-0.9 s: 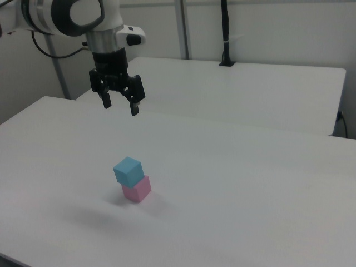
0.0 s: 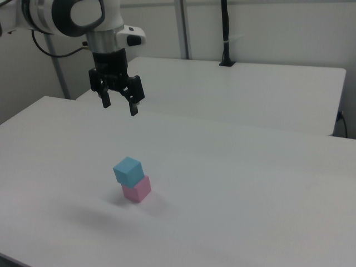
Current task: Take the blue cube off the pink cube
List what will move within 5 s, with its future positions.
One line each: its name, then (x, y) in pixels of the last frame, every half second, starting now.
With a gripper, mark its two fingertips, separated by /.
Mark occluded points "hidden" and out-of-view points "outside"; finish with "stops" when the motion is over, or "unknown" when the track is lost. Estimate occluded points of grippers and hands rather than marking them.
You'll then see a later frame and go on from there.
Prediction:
blue cube: (128, 172) (128, 172) (128, 172) (128, 172) (128, 172) (128, 172) (130, 172) (136, 172) (142, 172) (161, 191) (184, 214)
gripper: (133, 114)/(108, 107) (135, 114)/(108, 109) (139, 134)/(110, 129) (144, 154)/(119, 148) (141, 164)/(118, 157) (137, 167)/(114, 160) (136, 172)/(117, 166) (134, 172)/(119, 168) (143, 169)/(128, 166) (180, 193)/(161, 190) (212, 228)/(191, 224)

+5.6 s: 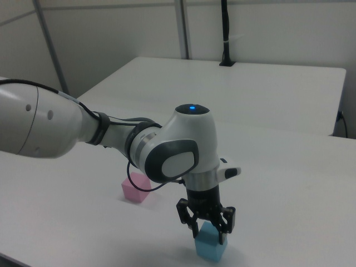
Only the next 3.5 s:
gripper: (221, 242)/(198, 237) (229, 232)/(196, 224) (195, 172)/(168, 159) (150, 132)/(129, 120) (135, 116)/(110, 108) (143, 116)/(118, 111) (142, 116)/(117, 110) (140, 114)/(115, 109)

